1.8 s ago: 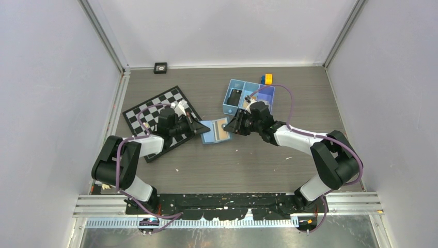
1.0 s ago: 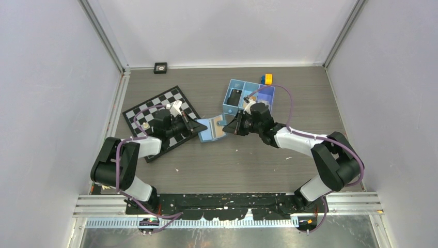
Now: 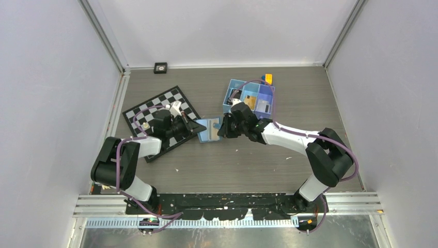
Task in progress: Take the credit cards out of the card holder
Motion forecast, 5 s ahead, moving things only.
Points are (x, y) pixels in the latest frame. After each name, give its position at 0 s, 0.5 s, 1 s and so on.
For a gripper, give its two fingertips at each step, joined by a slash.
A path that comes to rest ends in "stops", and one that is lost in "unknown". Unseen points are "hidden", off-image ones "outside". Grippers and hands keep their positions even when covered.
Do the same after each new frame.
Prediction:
blue card holder: (211, 129) (214, 132) (214, 135) (213, 136) stops
robot's left gripper: (206, 128)/(206, 128) (210, 130)/(211, 130) (208, 134)/(209, 133) (208, 135)/(208, 135) (206, 135)/(207, 135) (206, 136)/(207, 135) (206, 136)/(207, 135) (206, 136)/(207, 135) (207, 136)/(207, 136) stops
robot's right gripper: (218, 134)/(220, 134) (217, 137)/(224, 137) (218, 138)/(226, 137) (219, 141)/(226, 140) (222, 140)/(226, 140) (224, 140)/(228, 140) (225, 139)/(228, 139) (225, 139)/(227, 139) (220, 140)/(223, 139) stops

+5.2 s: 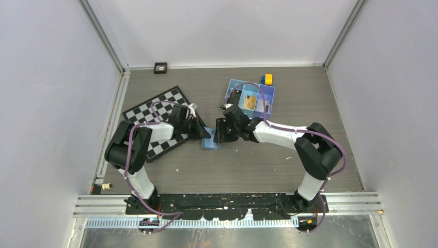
blue card holder: (211, 138) (214, 139) (217, 139) (218, 140) (218, 140) (219, 138) (220, 136) (221, 135) (224, 134) stops
orange credit card: hidden hidden hidden (217, 139) (215, 139) (215, 138) (217, 136) (217, 135) (218, 132) (218, 131) (219, 129)
orange credit card with black stripe: hidden hidden hidden (224, 139) (223, 139) (224, 138) (225, 136) (226, 135) (229, 133) stops
robot's left gripper: (210, 137)/(210, 137) (212, 138)/(213, 138) (212, 138)/(213, 137) (213, 139)/(214, 138) (214, 139)/(214, 138) (209, 138)/(212, 135) (210, 135)/(215, 130) (213, 134)/(213, 134) (213, 131)/(213, 131) (213, 129)/(213, 129) (214, 126)/(214, 126)
robot's right gripper: (215, 141)/(222, 140) (212, 142)/(225, 140) (213, 141)/(227, 140) (215, 138)/(228, 139) (219, 137)/(227, 138) (228, 136)/(230, 136) (228, 134)/(230, 134) (227, 134)/(231, 134) (233, 125)/(243, 127) (227, 129)/(233, 130) (223, 129)/(228, 130)

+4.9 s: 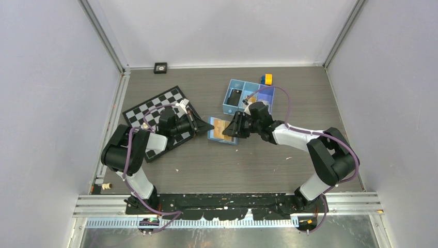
orange credit card: (218, 129) (222, 129) (222, 126) (222, 126) (225, 125) (229, 124) (236, 120) (242, 108) (244, 100) (244, 95) (252, 95)
robot's left gripper: (214, 127)/(214, 127) (217, 127)/(217, 126) (216, 125)/(216, 125) (216, 126)/(216, 125) (215, 127)/(216, 126) (212, 125)/(212, 124) (210, 125)/(211, 124) (207, 129)/(207, 128) (206, 132)/(207, 132) stops
robot's right gripper: (224, 132)/(229, 134) (224, 126)/(227, 128) (225, 125)/(226, 125) (225, 123)/(225, 123) (226, 125)/(226, 125) (231, 122)/(231, 122) (241, 119)/(241, 119) (249, 113)/(249, 113) (249, 97)/(249, 97) (250, 95)/(250, 95) (257, 93)/(257, 93)

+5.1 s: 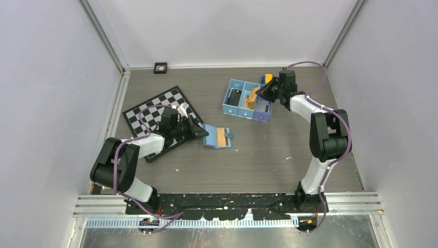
blue card holder: (218, 136) (218, 136) (218, 135) (218, 131) (220, 124) (222, 122) (222, 121) (220, 121) (219, 122) (220, 124) (225, 124)
orange credit card with black stripe: (222, 137) (222, 137) (222, 135) (224, 130) (227, 123) (229, 121) (229, 120) (227, 120) (225, 121) (226, 122) (231, 122)
robot's left gripper: (207, 134)/(208, 133) (208, 134)/(208, 133) (207, 133)/(208, 133) (209, 128)/(210, 128) (209, 123)/(210, 123) (210, 121)/(210, 121) (209, 121)/(209, 121) (206, 120)/(207, 120) (205, 121)/(206, 121) (197, 125)/(201, 123) (213, 117)/(217, 117)
robot's right gripper: (256, 93)/(256, 93) (248, 92)/(254, 98) (237, 93)/(251, 98) (233, 129)/(249, 127) (238, 117)/(248, 120) (231, 116)/(236, 118) (230, 118)/(232, 119) (225, 124)/(226, 125) (226, 123)/(229, 124) (230, 125)/(231, 125) (233, 126)/(234, 126)

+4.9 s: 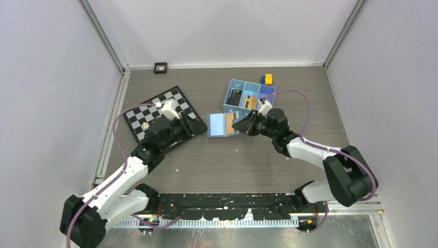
blue card holder: (225, 125) (224, 121) (222, 120) (221, 117) (222, 114) (220, 116) (216, 120) (216, 117) (217, 122) (216, 124) (215, 125)
orange credit card with black stripe: (231, 123) (231, 120) (229, 119) (229, 116) (227, 113) (226, 114) (223, 117) (222, 115) (222, 119) (222, 122) (220, 123)
robot's left gripper: (198, 124)/(204, 123) (222, 125)/(225, 125) (222, 124)/(225, 122) (224, 120)/(225, 119) (223, 117)/(223, 116) (222, 119)/(223, 118) (220, 123)/(221, 122) (217, 119)/(217, 119) stops
robot's right gripper: (233, 126)/(234, 126) (233, 123)/(234, 123) (231, 122)/(232, 122) (230, 119)/(231, 120) (229, 116)/(230, 116) (228, 116)/(229, 117) (225, 121)/(226, 121) (224, 118)/(224, 119) (226, 122)/(226, 122) (225, 123)/(226, 123) (222, 124)/(223, 124)

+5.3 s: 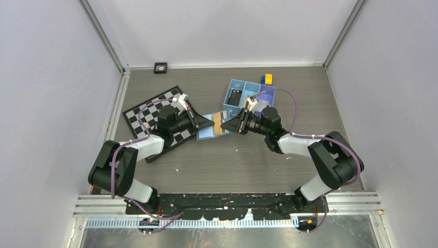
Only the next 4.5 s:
blue card holder: (214, 126) (216, 125) (216, 124) (216, 121) (217, 122) (220, 125) (224, 128) (227, 131) stops
orange credit card with black stripe: (219, 123) (220, 123) (220, 122) (221, 119) (221, 119) (217, 118) (214, 117) (212, 117) (219, 120) (224, 121)
robot's left gripper: (214, 123)/(214, 123) (211, 123)/(211, 123) (214, 124)/(217, 121) (217, 118)/(217, 118) (216, 119)/(216, 119) (212, 117)/(212, 117) (206, 115)/(207, 115) (206, 117)/(206, 117) (213, 121)/(213, 121) (220, 121)/(220, 121)
robot's right gripper: (221, 126)/(222, 126) (223, 126)/(224, 126) (223, 125)/(224, 126) (224, 121)/(224, 121) (226, 122)/(227, 122) (231, 120)/(232, 120) (232, 126)/(233, 127) (234, 128)/(240, 132) (233, 119)/(240, 123) (226, 124)/(227, 124)

